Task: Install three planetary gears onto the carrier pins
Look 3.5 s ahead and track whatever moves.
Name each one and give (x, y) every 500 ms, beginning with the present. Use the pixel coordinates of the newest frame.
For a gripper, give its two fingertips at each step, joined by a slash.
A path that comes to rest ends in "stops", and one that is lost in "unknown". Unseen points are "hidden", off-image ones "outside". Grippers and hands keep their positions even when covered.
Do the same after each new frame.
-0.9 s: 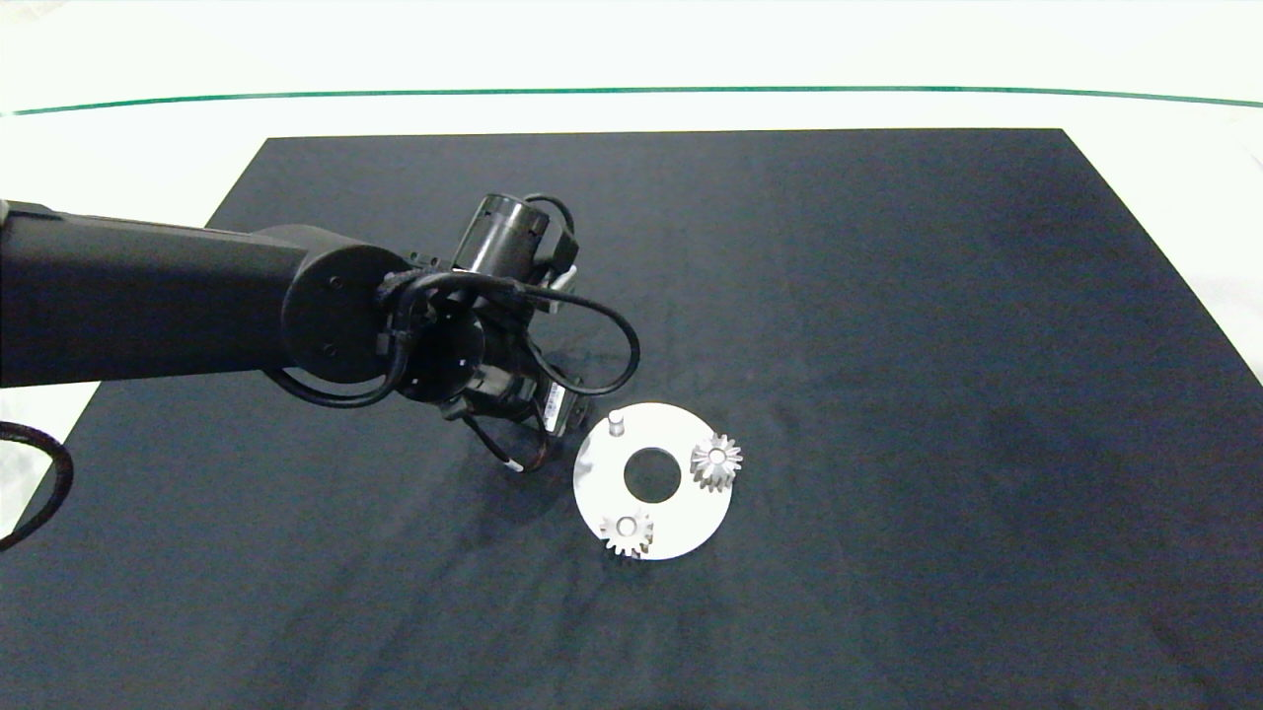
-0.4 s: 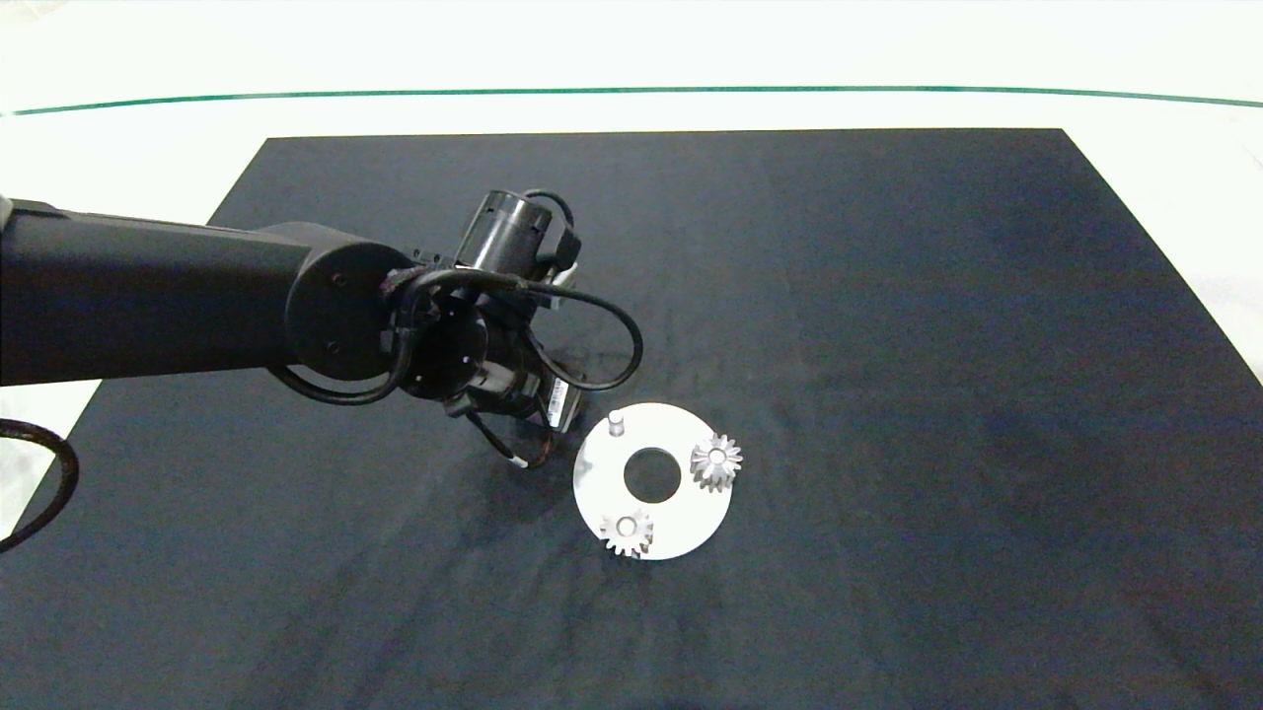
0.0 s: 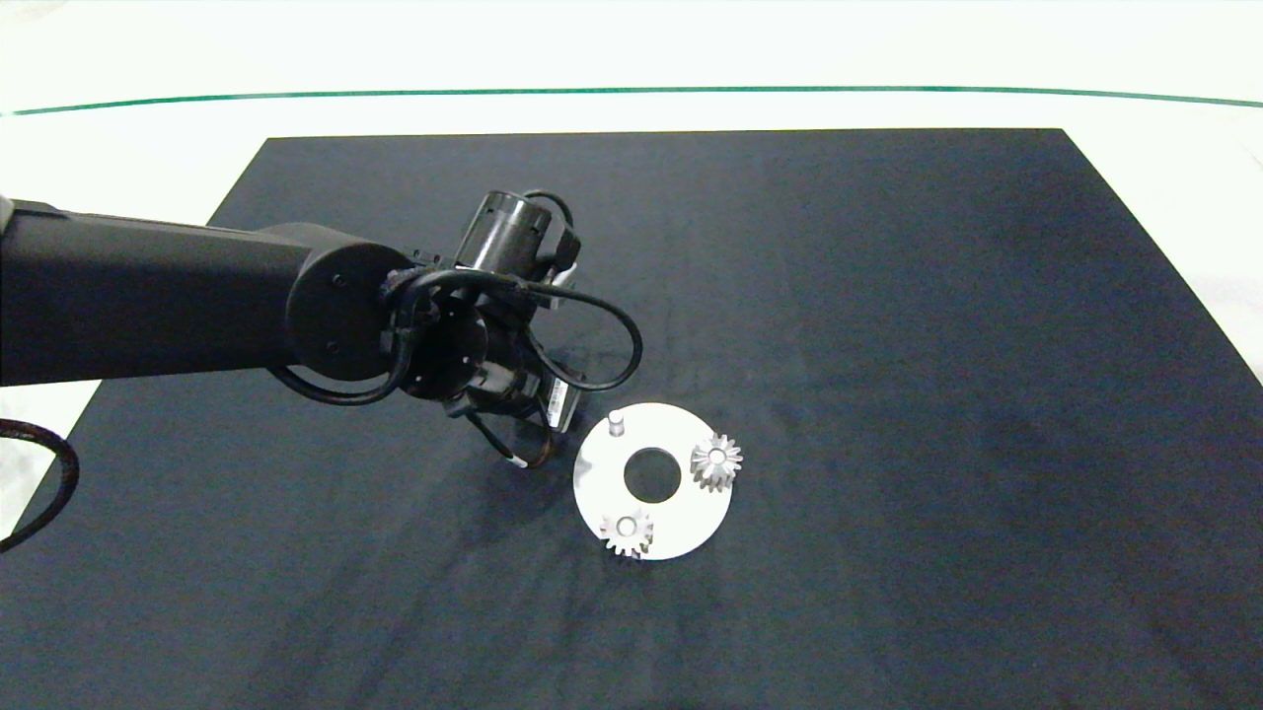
robot's left gripper: (512, 380)/(560, 399) (519, 385)/(553, 398) (536, 383)/(556, 392) (597, 389)/(616, 399) (607, 400)/(625, 411) (600, 402)/(618, 413) (604, 401)/(623, 412) (572, 385)/(664, 443)

